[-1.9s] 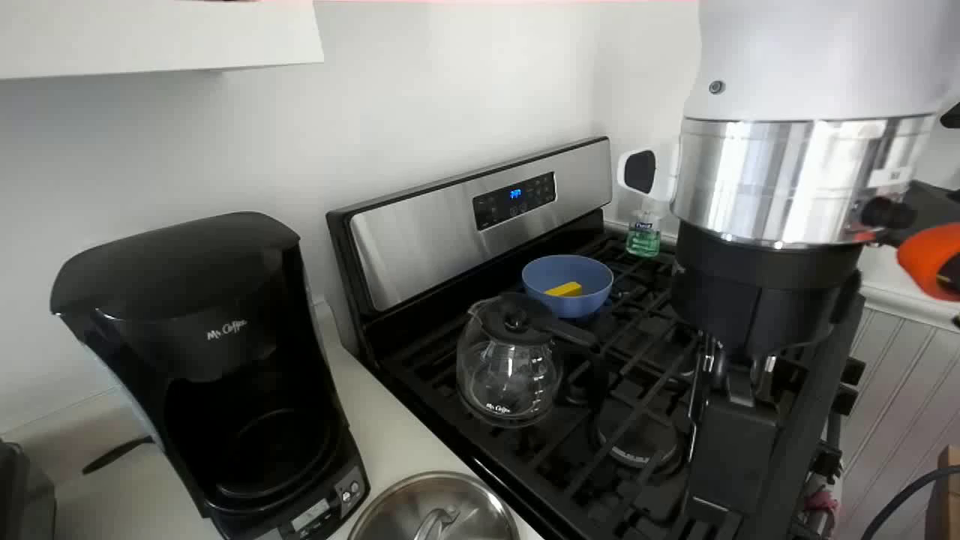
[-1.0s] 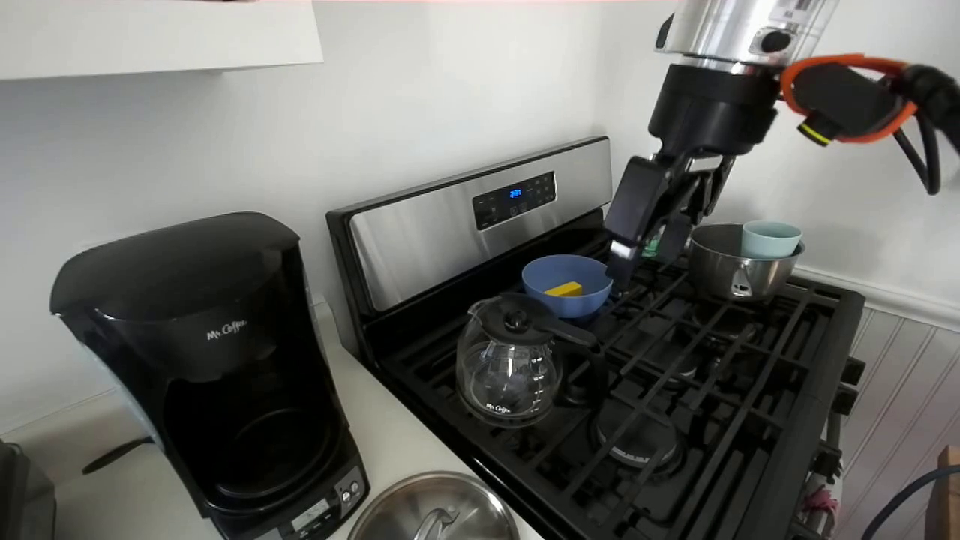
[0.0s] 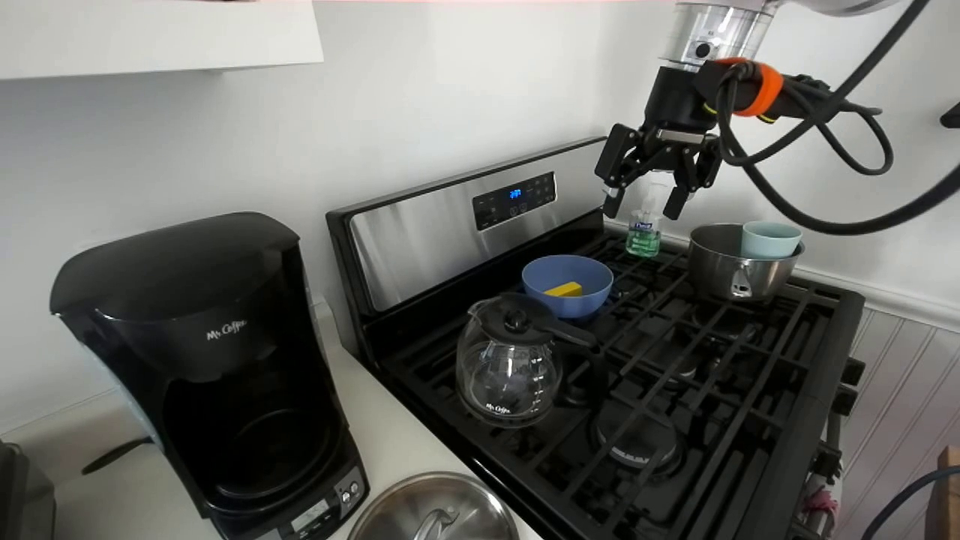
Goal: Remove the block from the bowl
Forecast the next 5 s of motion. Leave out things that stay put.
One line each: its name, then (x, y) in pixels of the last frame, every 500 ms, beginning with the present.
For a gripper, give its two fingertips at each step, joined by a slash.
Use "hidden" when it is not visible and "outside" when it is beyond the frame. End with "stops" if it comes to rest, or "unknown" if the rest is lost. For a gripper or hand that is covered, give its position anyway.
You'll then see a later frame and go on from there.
gripper: (668, 216)/(611, 215) (620, 215)/(567, 213) (612, 218)/(560, 215) (599, 241)/(549, 237) (598, 269)/(552, 266) (597, 287)/(551, 285) (593, 295)/(549, 289) (592, 299)/(548, 291) (592, 299)/(549, 291) (602, 298)/(560, 288) (612, 298)/(572, 288)

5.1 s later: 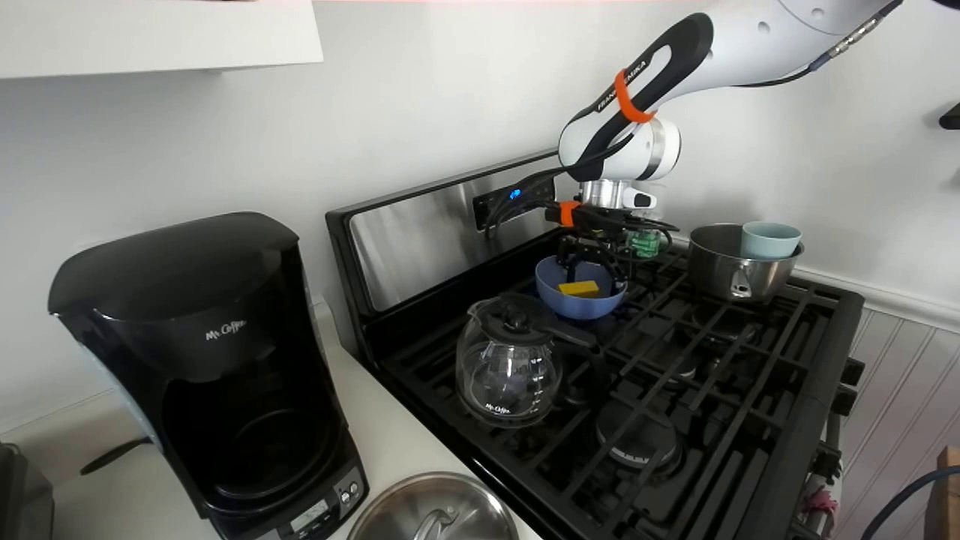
yellow block: (579, 288) (581, 289) (583, 289) (586, 289) (592, 291) (600, 283) (624, 264) (652, 267) (679, 279) (709, 295) (746, 306)
gripper: (613, 298)/(573, 288) (614, 302)/(574, 290) (606, 304)/(577, 295) (595, 303)/(583, 299) (599, 305)/(586, 301) (612, 294)/(597, 290) (631, 268)/(614, 266) (684, 271)/(665, 270) (699, 280)/(679, 280) (710, 298)/(692, 302) (750, 301)/(736, 309)

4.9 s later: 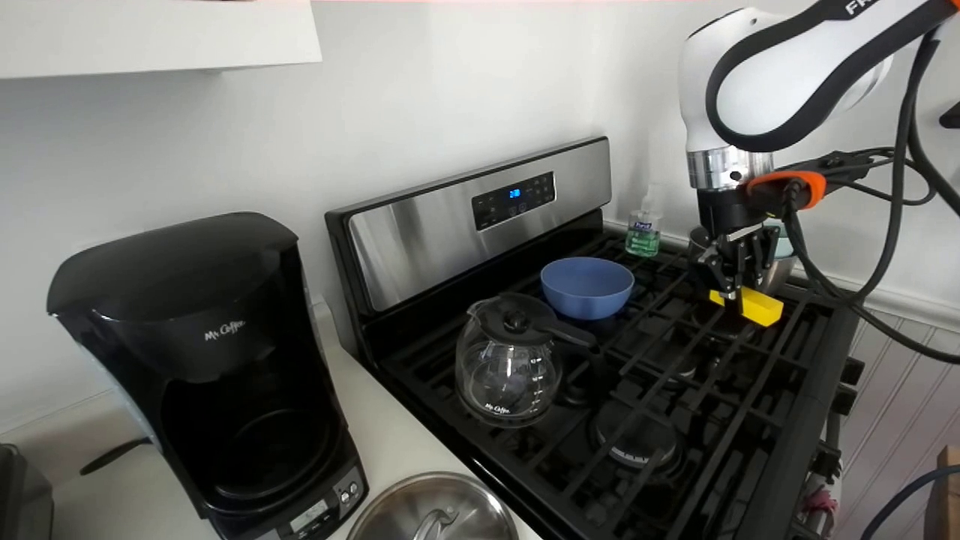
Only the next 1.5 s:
yellow block: (746, 305) (745, 316) (720, 347) (705, 364)
gripper: (749, 301)/(735, 309) (748, 314)/(737, 324) (719, 342)/(714, 355) (702, 356)/(697, 370)

